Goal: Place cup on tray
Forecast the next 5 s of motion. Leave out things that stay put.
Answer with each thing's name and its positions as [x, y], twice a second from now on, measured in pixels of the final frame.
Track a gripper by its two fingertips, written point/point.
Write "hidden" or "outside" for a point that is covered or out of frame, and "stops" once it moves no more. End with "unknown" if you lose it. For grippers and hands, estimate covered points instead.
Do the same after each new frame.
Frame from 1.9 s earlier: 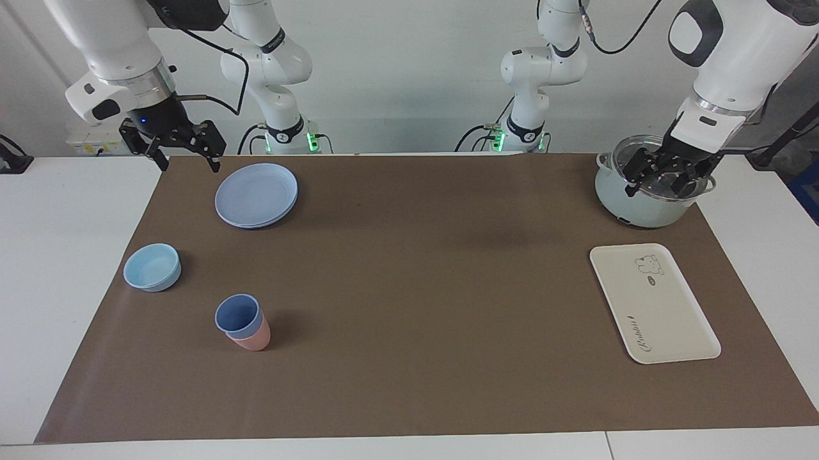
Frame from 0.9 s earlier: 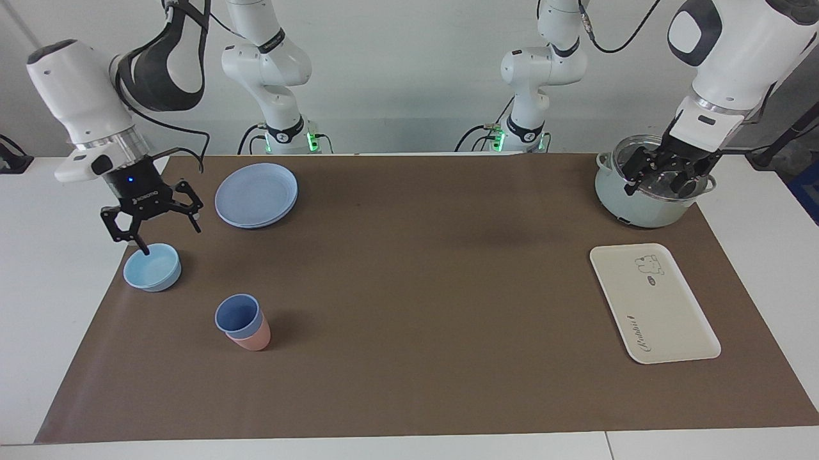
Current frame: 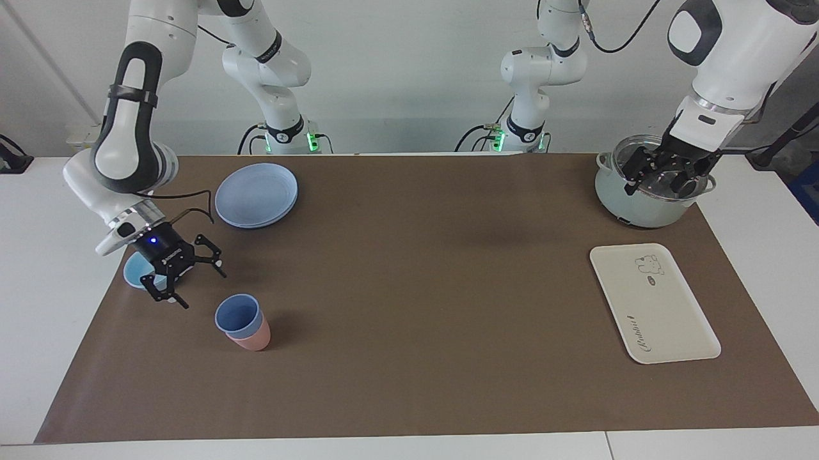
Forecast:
blue cup: [242, 319] [242, 319] [241, 320] [236, 324] [240, 323] [243, 323] [249, 307] [347, 266] [401, 244] [414, 239] [421, 238]
pink cup: [247, 328] [247, 328] [247, 329] [245, 331] [247, 331] [248, 332] [255, 320] [343, 283] [391, 263] [402, 259] [406, 255]
robot's left gripper: [631, 191]/[674, 189] [632, 191]/[674, 189] [633, 193]/[673, 191] [629, 195]/[669, 192] [627, 196]/[666, 194] [626, 197]/[665, 194] [628, 196]/[667, 193] [625, 196]/[664, 194] [622, 197]/[661, 195] [538, 216]/[563, 222] [449, 220]/[469, 230]
robot's right gripper: [189, 307]/[224, 279] [210, 324]/[242, 296] [228, 335]/[261, 306] [224, 342]/[259, 313] [234, 351]/[269, 322] [241, 351]/[270, 327] [238, 339]/[272, 312] [327, 300]/[358, 274] [395, 274]/[418, 251] [398, 274]/[418, 252] [404, 270]/[423, 249]

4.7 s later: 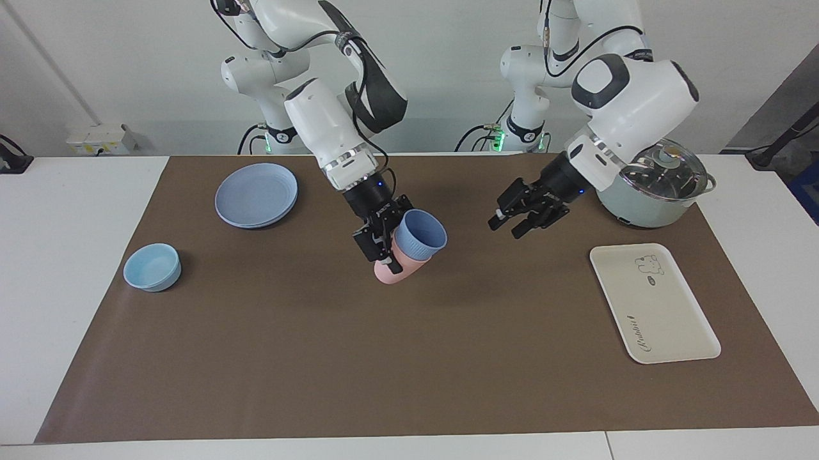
blue cup: [416, 239] [425, 237] [426, 236] [426, 233] [494, 232] [570, 236] [639, 255] [661, 270] [669, 277] [665, 289] [663, 290]
pink cup: [403, 258] [409, 253] [409, 253] [408, 254] [371, 262] [323, 272] [262, 291] [236, 314] [227, 332] [240, 333] [241, 331]
robot's left gripper: [492, 226]/[513, 234] [437, 217]/[457, 228] [429, 224]/[440, 229] [437, 228]/[442, 230] [485, 206]/[487, 207] [589, 229]/[591, 229] [660, 251]/[662, 251] [678, 268]/[680, 268] [684, 273]/[686, 273] [681, 277]/[685, 276] [674, 274]/[694, 269]
robot's right gripper: [400, 273]/[419, 251] [409, 268]/[428, 247] [409, 268]/[428, 247] [408, 269]/[426, 247] [387, 274]/[410, 253] [314, 294]/[351, 272] [244, 313]/[286, 292] [228, 337]/[265, 314] [216, 353]/[250, 328] [232, 355]/[263, 331] [228, 352]/[264, 324]

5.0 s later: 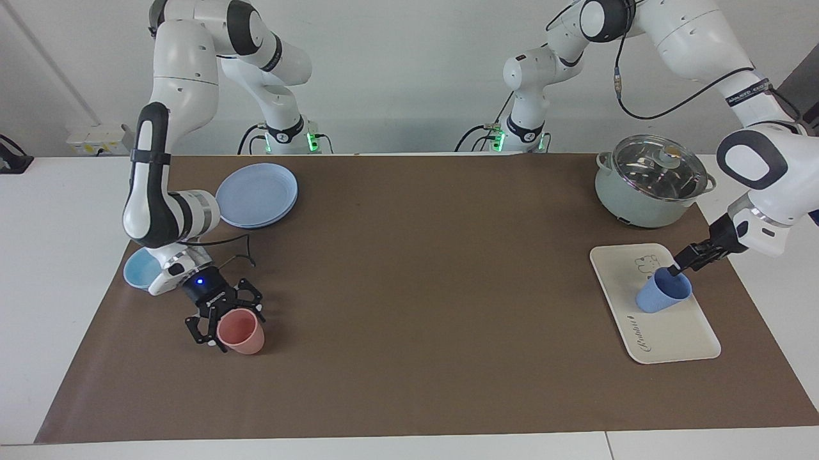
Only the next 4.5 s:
robot's left gripper: [674, 273]/[694, 268] [654, 248]/[683, 248] [641, 204]/[678, 206] [632, 175]/[681, 179] [629, 183]/[677, 187] [622, 182]/[669, 185] stops
robot's right gripper: [228, 352]/[264, 324] [219, 346]/[257, 318] [205, 321]/[250, 293] [185, 302]/[230, 274] [171, 282]/[213, 255] [157, 250]/[200, 225] [192, 239]/[239, 221] [194, 198]/[239, 196] [172, 168]/[218, 170] [168, 168]/[213, 171]

